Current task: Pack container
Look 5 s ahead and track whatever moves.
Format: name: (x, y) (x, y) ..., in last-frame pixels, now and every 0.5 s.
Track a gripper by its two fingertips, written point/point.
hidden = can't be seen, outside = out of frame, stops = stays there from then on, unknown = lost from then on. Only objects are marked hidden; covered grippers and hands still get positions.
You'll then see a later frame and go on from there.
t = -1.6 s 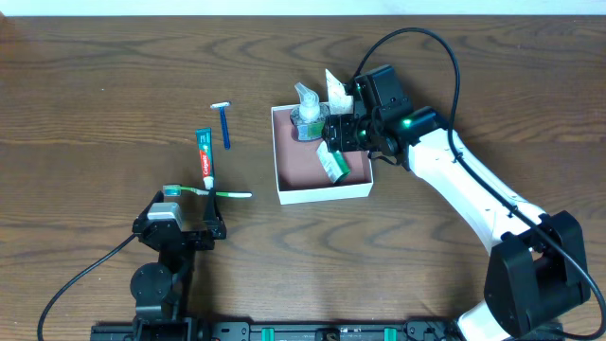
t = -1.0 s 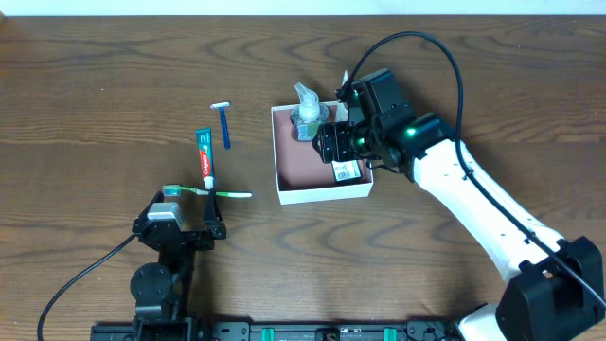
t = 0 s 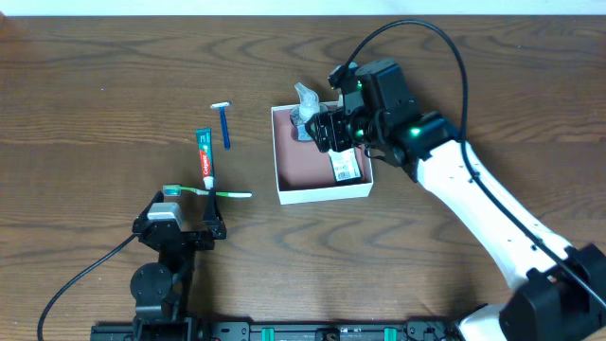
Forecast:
robot's left gripper: (163, 192)/(213, 194) (163, 192)/(213, 194) (159, 193)/(210, 193) (159, 193)/(210, 193) (159, 193)/(210, 193) (160, 193)/(210, 192) (163, 195)/(207, 190) (151, 184)/(196, 172) (161, 151)/(210, 147) (172, 156)/(219, 151) (181, 143)/(224, 132)
robot's right gripper: (306, 127)/(339, 116) (370, 91)/(416, 81) (399, 133)/(439, 135) (374, 174)/(410, 177) (367, 175)/(403, 179) (407, 150)/(448, 161) (436, 154)/(476, 169) stops

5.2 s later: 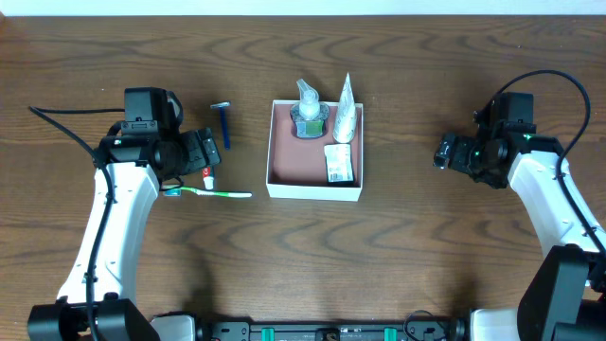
robot's left gripper: (171, 158)/(215, 146) (173, 167)/(216, 157) (178, 169)/(220, 159) (184, 165)/(220, 159) (197, 163)/(220, 161) (202, 166)/(214, 165) (200, 152)/(210, 152) (194, 154)/(212, 152) (194, 161)/(214, 160) (198, 160)/(211, 160) (201, 161)/(209, 161)

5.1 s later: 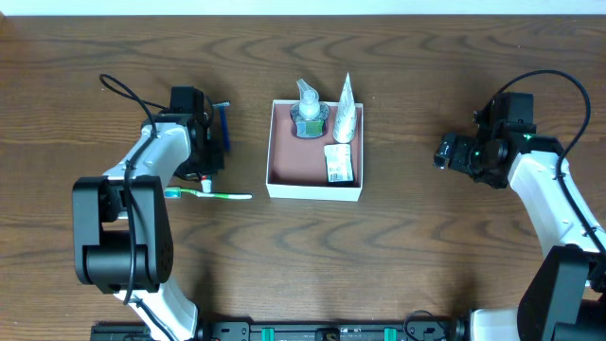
teal and red toothpaste tube: (207, 161) (221, 118) (278, 133) (281, 153) stops
robot's left gripper: (203, 163)/(210, 163) (222, 122)/(230, 123) (280, 140)/(288, 141) (274, 141)/(293, 143) (246, 135)/(266, 135) (168, 159)/(188, 146) (178, 193)/(190, 174) (202, 191)/(213, 173) (207, 208)/(218, 190) (210, 214)/(217, 204) (213, 204)/(215, 203)

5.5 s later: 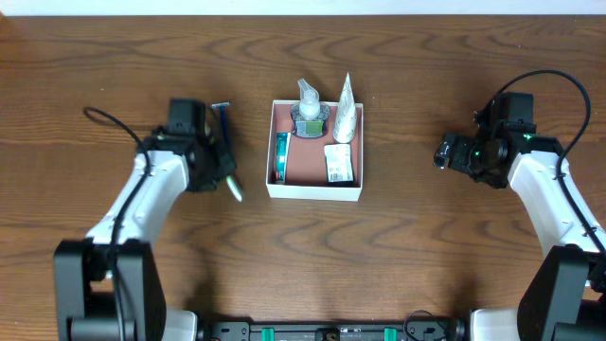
green and white toothbrush: (218, 162) (259, 156) (292, 152) stops
robot's left gripper: (225, 165)/(226, 164) (264, 144)/(265, 144) (293, 161)/(293, 161) (276, 149)/(301, 158) (275, 148)/(301, 157) (202, 78)/(232, 78) (188, 99)/(214, 95) (190, 99)/(216, 96) (192, 106)/(217, 102) (194, 112)/(219, 108) (195, 113)/(219, 109)

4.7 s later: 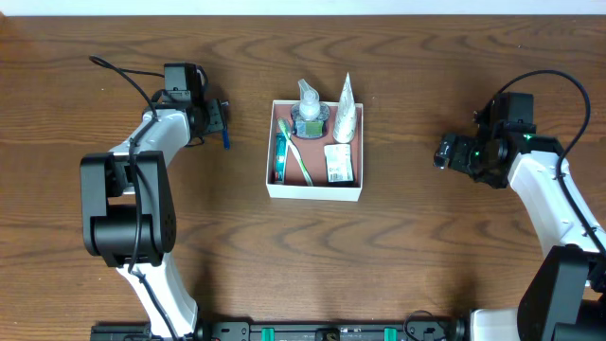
blue disposable razor: (223, 124) (223, 124) (223, 124) (223, 124) (223, 124) (223, 124) (218, 125) (217, 125) (212, 106) (244, 122) (268, 141)
robot's left gripper: (195, 114)/(219, 110) (195, 112)/(219, 109) (196, 111)/(220, 107) (198, 105)/(223, 102) (206, 121)/(231, 119) (207, 129)/(229, 127) (213, 129)/(223, 128) (217, 129)/(219, 129) (213, 106)/(215, 106) (251, 134)/(252, 134) (289, 143)/(291, 143)

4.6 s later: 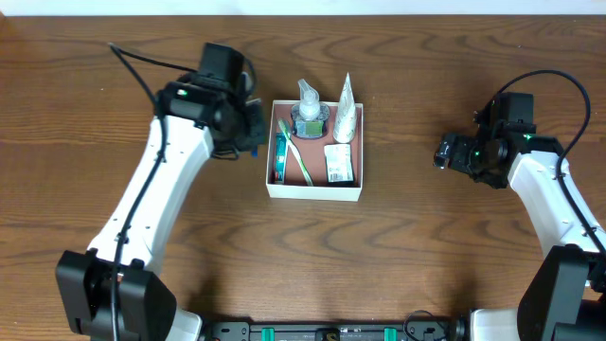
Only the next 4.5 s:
blue disposable razor: (253, 127) (272, 144) (291, 162) stops
robot's left gripper: (260, 136)/(262, 136) (290, 145)/(291, 145) (282, 149)/(299, 148) (262, 136)/(299, 136) (203, 158)/(262, 168) (111, 210)/(182, 216) (116, 190)/(179, 184) (162, 182)/(216, 188) (163, 183)/(218, 191) (172, 189)/(223, 196)

